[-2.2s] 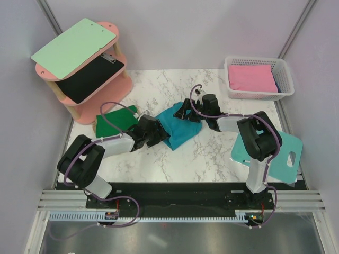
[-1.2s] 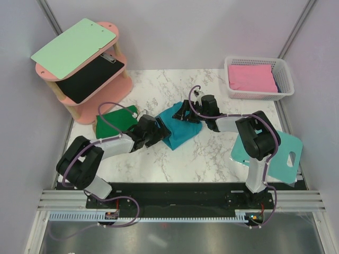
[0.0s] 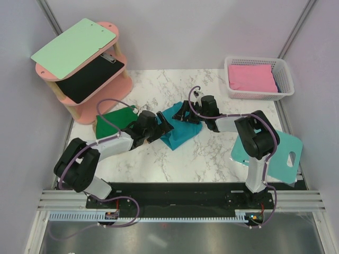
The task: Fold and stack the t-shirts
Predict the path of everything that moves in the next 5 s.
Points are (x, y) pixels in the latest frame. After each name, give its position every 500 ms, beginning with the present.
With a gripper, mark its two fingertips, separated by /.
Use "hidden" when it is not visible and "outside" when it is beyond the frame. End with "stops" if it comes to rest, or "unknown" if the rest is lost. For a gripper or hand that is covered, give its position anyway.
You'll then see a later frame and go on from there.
robot's left gripper: (160, 135)/(173, 128) (159, 141)/(172, 133) (162, 131)/(174, 125) (186, 129)/(186, 129) (180, 136)/(180, 136) (179, 139)/(179, 139) (178, 134)/(178, 134) (179, 150)/(179, 150) (178, 147)/(179, 146) (158, 139)/(170, 132) (154, 148)/(168, 140)
robot's right gripper: (173, 118)/(183, 119) (173, 118)/(183, 119) (173, 117)/(184, 119) (181, 104)/(193, 106) (180, 108)/(191, 110) (179, 109)/(190, 111) stops

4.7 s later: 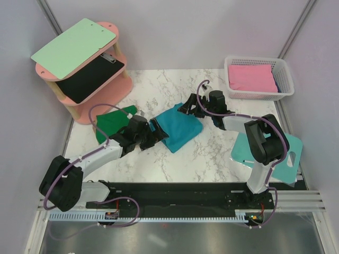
teal folded t-shirt: (179, 126) (179, 126) (183, 124) (182, 123) (155, 116) (135, 115) (126, 124) (121, 127) (120, 129) stops
robot's left gripper: (154, 143)/(168, 136) (157, 143)/(170, 136) (172, 134)/(172, 134) (168, 126)/(168, 126) (148, 113)/(148, 113) (125, 112)/(125, 112) (111, 128)/(111, 128) (103, 135)/(103, 135) (96, 127)/(108, 120) (142, 119)/(142, 119) (148, 111)/(148, 111)
robot's right gripper: (178, 110)/(189, 112) (178, 111)/(189, 113) (179, 110)/(189, 112) (185, 111)/(195, 114) (185, 110)/(194, 113) (184, 111)/(193, 114) (183, 112)/(192, 116) stops

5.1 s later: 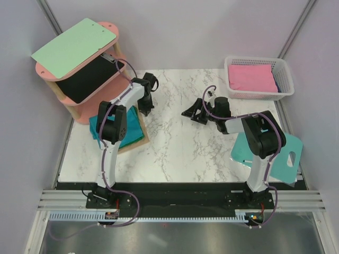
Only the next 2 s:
teal folded t-shirt: (117, 128) (112, 132) (88, 143) (76, 147) (76, 147)
green folded t-shirt: (120, 130) (114, 133) (98, 141) hidden hidden
tan folded t-shirt: (121, 132) (117, 135) (94, 146) (86, 151) (86, 150)
robot's left gripper: (146, 116)/(146, 116) (137, 126)/(137, 126) (115, 147)/(115, 147) (111, 143)/(117, 143) (133, 122)/(150, 122)
robot's right gripper: (182, 114)/(191, 118) (182, 114)/(191, 119) (182, 114)/(190, 119) (182, 115)/(191, 119) (189, 114)/(201, 116)

